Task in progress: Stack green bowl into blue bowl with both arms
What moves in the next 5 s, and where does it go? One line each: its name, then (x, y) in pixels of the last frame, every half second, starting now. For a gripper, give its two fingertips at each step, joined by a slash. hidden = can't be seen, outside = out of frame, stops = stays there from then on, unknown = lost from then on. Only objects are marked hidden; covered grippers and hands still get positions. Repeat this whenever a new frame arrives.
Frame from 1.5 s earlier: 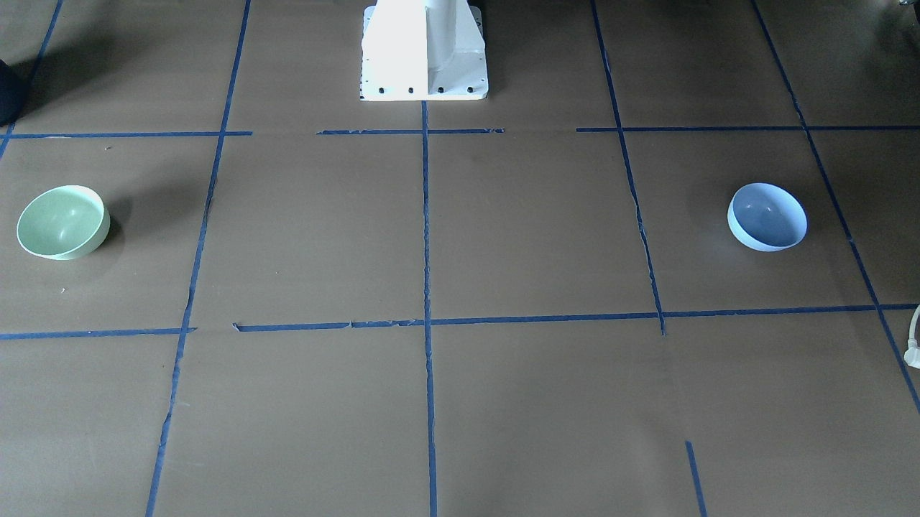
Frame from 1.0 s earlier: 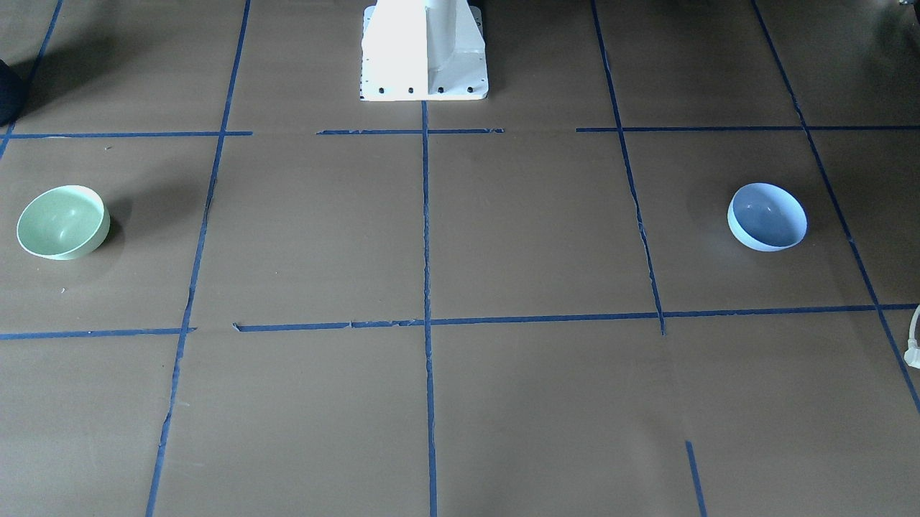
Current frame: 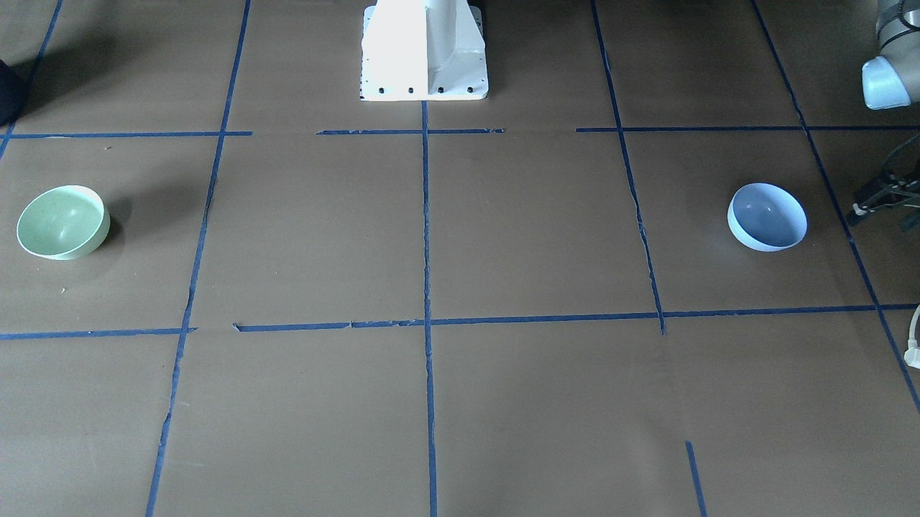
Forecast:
blue bowl: (766, 217) (766, 217) (758, 218) (643, 231) (537, 243) (490, 245) (443, 246) (427, 247) stops
robot's left gripper: (899, 237)/(850, 230) (818, 234)/(775, 232) (791, 235)/(777, 235) (745, 245)/(742, 245) (542, 250)/(540, 251) (447, 251)/(444, 252) (453, 252)/(451, 252) (499, 239)/(465, 243) (695, 234)/(637, 228) outside/(870, 198) outside/(899, 179)

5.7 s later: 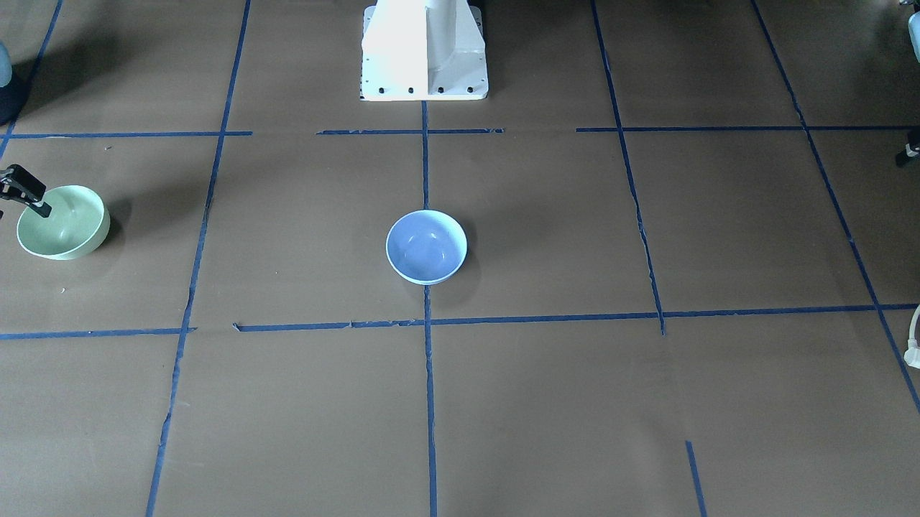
green bowl: (63, 223) (85, 227) (107, 231) (205, 230) (357, 228) (413, 236) (427, 239) stops
robot's left gripper: outside/(898, 170) outside/(909, 157) outside stops
robot's right gripper: (52, 213)/(6, 218) (54, 225)/(33, 227) (68, 234)/(65, 234) (174, 234)/(170, 234) (347, 223)/(344, 223) (390, 233)/(387, 232) (392, 237)/(389, 236) (393, 242)/(383, 240) (348, 272)/(300, 268) (103, 302)/(32, 312) outside

